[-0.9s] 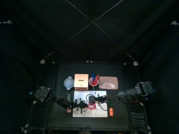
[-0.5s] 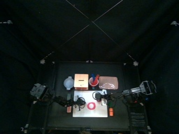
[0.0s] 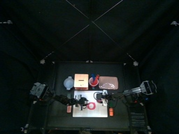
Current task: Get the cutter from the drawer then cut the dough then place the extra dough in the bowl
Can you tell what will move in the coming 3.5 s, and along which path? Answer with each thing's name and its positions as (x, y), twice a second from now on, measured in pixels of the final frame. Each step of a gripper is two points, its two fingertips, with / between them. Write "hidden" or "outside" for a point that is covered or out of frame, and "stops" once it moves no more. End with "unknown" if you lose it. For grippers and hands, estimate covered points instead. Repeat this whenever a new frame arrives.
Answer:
pink dough ring: (91, 106) (91, 106) (91, 106) (90, 106) (83, 90) (77, 87) (72, 84) (69, 82)
left gripper: (89, 104)/(88, 101) (89, 106)/(89, 102) (89, 106)/(89, 103) (88, 105)/(89, 104) (82, 89)/(82, 88) (78, 87)/(77, 84) (73, 84)/(72, 81) (70, 82)/(69, 79)

